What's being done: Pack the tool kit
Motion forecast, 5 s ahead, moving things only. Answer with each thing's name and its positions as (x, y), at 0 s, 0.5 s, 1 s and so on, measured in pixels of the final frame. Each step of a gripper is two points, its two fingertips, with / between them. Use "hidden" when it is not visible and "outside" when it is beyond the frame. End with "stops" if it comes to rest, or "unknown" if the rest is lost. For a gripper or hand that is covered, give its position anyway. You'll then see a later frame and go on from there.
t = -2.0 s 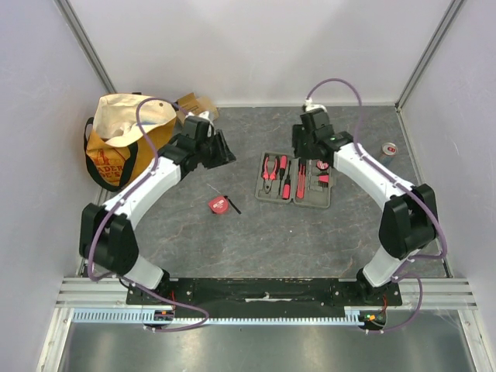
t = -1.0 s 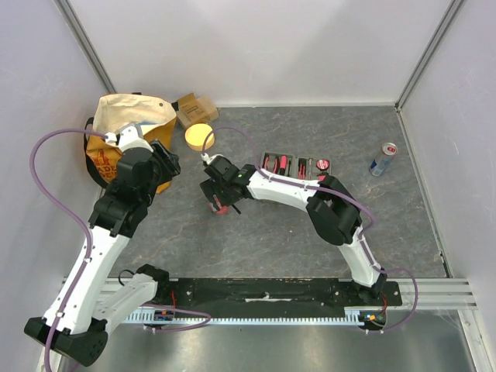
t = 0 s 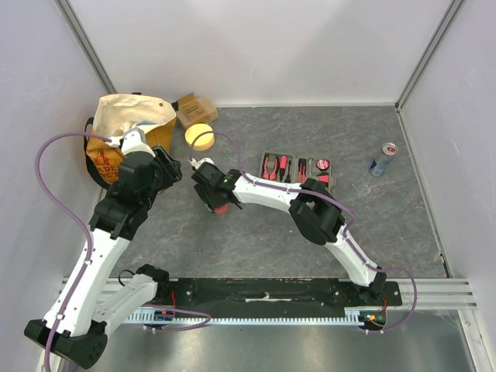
red tape measure: (219, 205) (230, 188) (258, 187) (287, 185) (306, 189) (312, 193) (317, 197) stops
robot's left gripper: (165, 168)/(178, 162) (170, 168)/(183, 162) (187, 165)/(199, 160) (219, 175)/(229, 172) (239, 181)/(247, 178) (250, 183)/(258, 180) (254, 188)/(261, 185) (254, 189)/(261, 186) (254, 189)/(261, 186) (254, 191)/(261, 188) (254, 194)/(260, 191)
robot's right gripper: (212, 206)/(224, 199) (222, 189)/(234, 182) (273, 155)/(287, 152) (289, 172)/(303, 170) (299, 185)/(313, 183) (305, 191)/(319, 191) (312, 193)/(326, 193) (311, 191)/(328, 193) (313, 186)/(329, 188) (311, 189)/(325, 188) (312, 188)/(324, 187)

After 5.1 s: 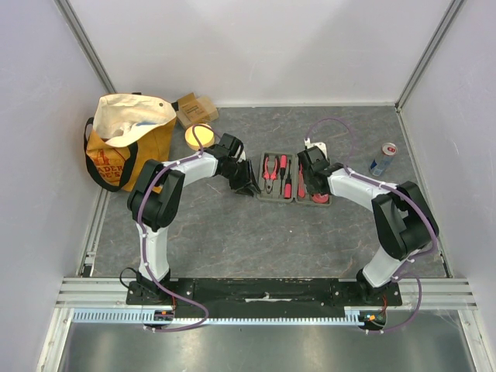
robot's left gripper: (254, 195)/(260, 192) (254, 195)/(259, 193) (254, 194)/(259, 193) (254, 194)/(259, 193) (252, 191)/(260, 189) (249, 172)/(257, 169) (242, 170)/(251, 167) (216, 155)/(226, 151) (195, 165)/(206, 160) (198, 169)/(210, 163) (222, 179)/(231, 172)
robot's right gripper: (312, 189)/(323, 188) (310, 193)/(325, 190) (310, 191)/(318, 191) (312, 195)/(316, 194) (316, 188)/(324, 188) (317, 188)/(322, 188) (316, 190)/(321, 191) (266, 172)/(279, 171) (254, 195)/(264, 192) (257, 196)/(257, 196) (254, 203)/(254, 203)

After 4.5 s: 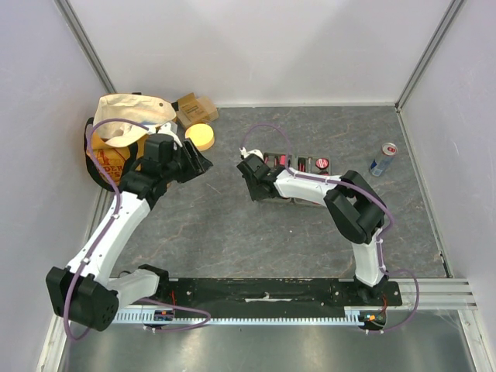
red tape measure: hidden hidden hidden hidden hidden (277, 195) (267, 200) (263, 199) (264, 199) (262, 200) hidden
grey tool kit case: (295, 179) (287, 180) (279, 180) (270, 180) (262, 179) (258, 180) (250, 183) (247, 183) (248, 184) (252, 185) (256, 183)
robot's left gripper: (198, 169)/(210, 163) (221, 179)/(230, 172) (241, 183)/(250, 177) (242, 183)/(249, 178) (241, 186)/(249, 181) (239, 184)/(245, 181) (230, 179)/(236, 178) (225, 177)/(234, 176) (225, 176)/(238, 174) (237, 172)/(249, 170) (246, 173)/(258, 171)
robot's right gripper: (257, 196)/(257, 196) (254, 203)/(254, 203) (245, 204)/(245, 204) (245, 202)/(245, 202) (236, 199)/(236, 199) (233, 195)/(243, 191) (283, 172)/(294, 173) (288, 195)/(296, 196) (277, 194)/(285, 195) (275, 194)/(284, 194) (286, 194)/(296, 195)

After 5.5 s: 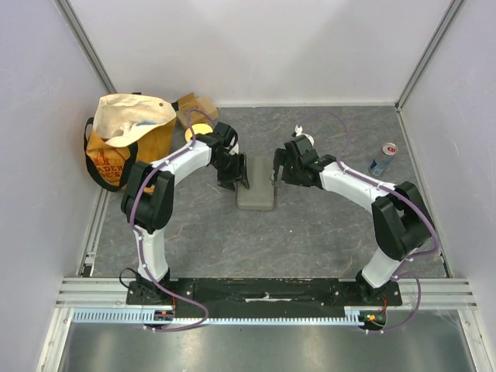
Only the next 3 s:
robot's left gripper: (236, 189)/(248, 187) (238, 191)/(248, 189) (240, 191)/(248, 190) (239, 189)/(247, 188) (203, 148)/(223, 145) (155, 150)/(181, 148) (135, 159)/(164, 158)
robot's right gripper: (272, 178)/(293, 181) (266, 180)/(283, 183) (268, 179)/(272, 180) (270, 177)/(273, 178) (300, 136)/(319, 139) (382, 127)/(410, 140) (412, 128)/(442, 144)

